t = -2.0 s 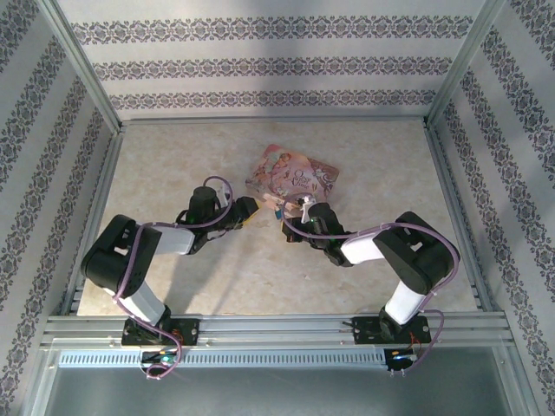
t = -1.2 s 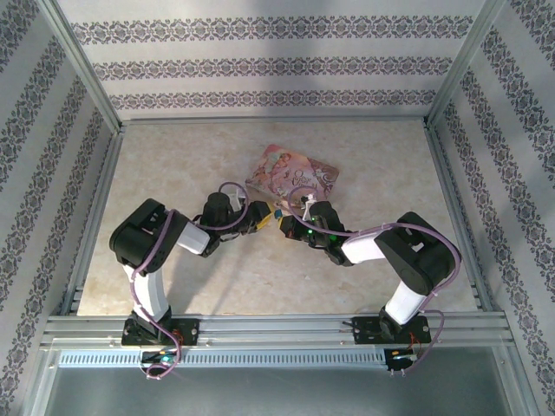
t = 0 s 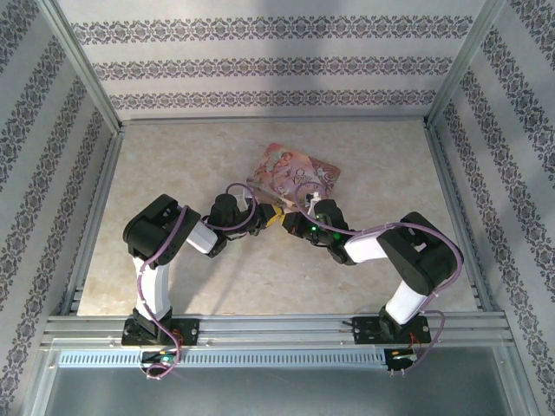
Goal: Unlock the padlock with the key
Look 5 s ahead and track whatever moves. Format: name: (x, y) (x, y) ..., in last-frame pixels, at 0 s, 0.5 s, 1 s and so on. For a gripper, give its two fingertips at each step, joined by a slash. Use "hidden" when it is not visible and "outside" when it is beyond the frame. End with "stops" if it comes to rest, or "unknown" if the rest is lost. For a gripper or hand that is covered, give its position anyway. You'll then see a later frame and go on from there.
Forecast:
robot's right gripper: (282, 220)/(282, 220) (293, 217)/(297, 218) (299, 219)/(317, 206) (291, 238)/(302, 210) (291, 226)/(294, 211) (286, 222)/(289, 213) (286, 214)/(288, 209) (285, 216)/(287, 210) (285, 214)/(286, 209) (286, 211)/(286, 210) (286, 209)/(286, 209)

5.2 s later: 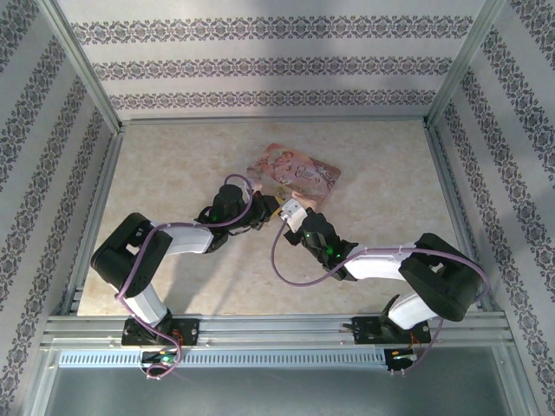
pink tin box: (293, 178) (296, 180) (297, 180) (299, 180) (300, 180) (300, 180) (300, 180) (294, 181) (286, 181) (279, 182) (274, 184)
small blue padlock: (281, 205) (287, 215) (291, 215) (294, 214) (297, 214) (293, 213) (289, 212) stops
small silver key: hidden hidden hidden hidden (300, 222) (291, 219) (283, 217) stops
robot's left gripper: (282, 204)/(282, 204) (285, 218)/(285, 218) (285, 218)/(286, 217) (273, 206)/(277, 201) (246, 200)/(252, 193) (236, 201)/(243, 194) (233, 191)/(247, 182) (249, 184)/(264, 179) (251, 191)/(264, 187) (243, 208)/(256, 204) (240, 212)/(253, 207)
robot's right gripper: (286, 211)/(287, 211) (289, 225)/(289, 225) (289, 225)/(289, 225) (295, 228)/(296, 228) (300, 225)/(300, 225) (301, 225)/(304, 226) (305, 216)/(316, 219) (310, 216)/(331, 223) (307, 202)/(325, 212) (304, 185)/(321, 192) (298, 205)/(312, 206)

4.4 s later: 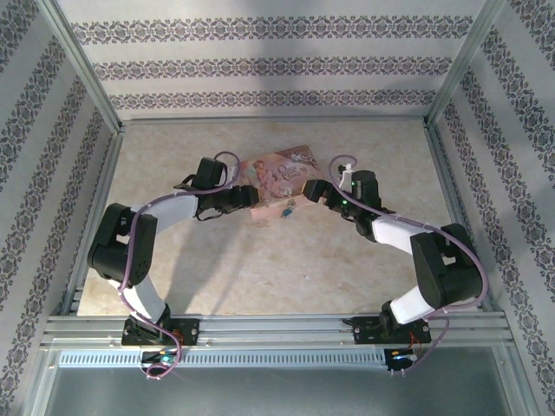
pink tin box: (280, 181) (275, 183) (271, 185) (271, 185) (270, 185) (270, 185) (270, 186) (270, 186) (268, 185) stops
small silver key: (283, 217) (281, 218) (279, 219) (278, 220) (277, 222) (277, 224) (277, 228) (279, 230) (281, 225) (283, 220) (288, 213)
robot's left gripper: (245, 204)/(258, 200) (240, 212)/(253, 207) (240, 212)/(253, 207) (240, 212)/(253, 207) (239, 212)/(252, 207) (239, 212)/(252, 207) (239, 213)/(252, 207) (238, 213)/(251, 208) (239, 215)/(251, 210) stops
robot's right gripper: (305, 186)/(322, 194) (303, 200)/(319, 202) (283, 212)/(295, 213) (277, 206)/(289, 207) (276, 208)/(284, 208) (278, 212)/(284, 212) (281, 214)/(284, 214) (283, 215)/(283, 215) (286, 213)/(286, 213) (290, 206)/(291, 206) (293, 201)/(293, 201)

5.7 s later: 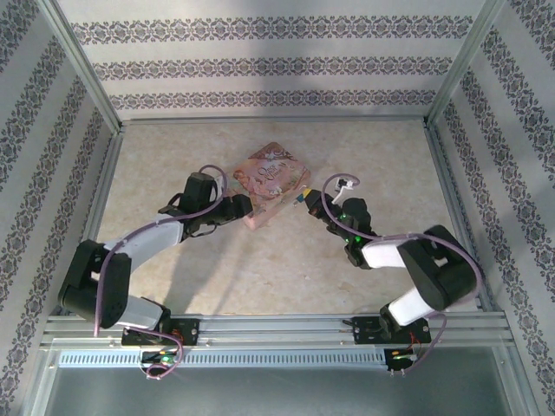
small blue padlock: (302, 196) (306, 204) (309, 213) (305, 229) (302, 246) (299, 260) stops
small silver key: (295, 204) (303, 212) (309, 223) (307, 240) (305, 257) (303, 271) stops
robot's left gripper: (238, 212)/(252, 207) (209, 194)/(231, 190) (163, 197)/(195, 189) (158, 196)/(191, 188) (159, 197)/(191, 189) (160, 197)/(192, 189) (160, 197)/(192, 189) (160, 197)/(192, 189) (160, 197)/(192, 189) (154, 195)/(187, 187) (145, 196)/(179, 188)
robot's right gripper: (306, 191)/(306, 191) (315, 191)/(315, 191) (310, 211)/(311, 211) (309, 231)/(310, 230) (300, 247)/(300, 247) (296, 254)/(297, 254) (294, 258)/(295, 258) (295, 259)/(295, 259) (291, 254)/(299, 252) (305, 224)/(318, 221) (339, 195)/(361, 193)

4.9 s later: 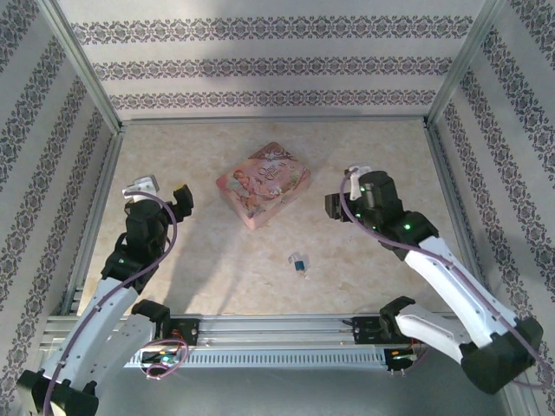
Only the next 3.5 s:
robot's left gripper: (146, 196)/(180, 187) (141, 199)/(175, 190) (138, 213)/(172, 207) (147, 215)/(180, 213) (150, 209)/(182, 208) (151, 201)/(182, 199) (158, 196)/(188, 196) (163, 191)/(192, 191)
robot's right gripper: (329, 198)/(349, 195) (366, 192)/(397, 196) (377, 197)/(408, 205) (367, 195)/(396, 200) (363, 190)/(392, 193) stops

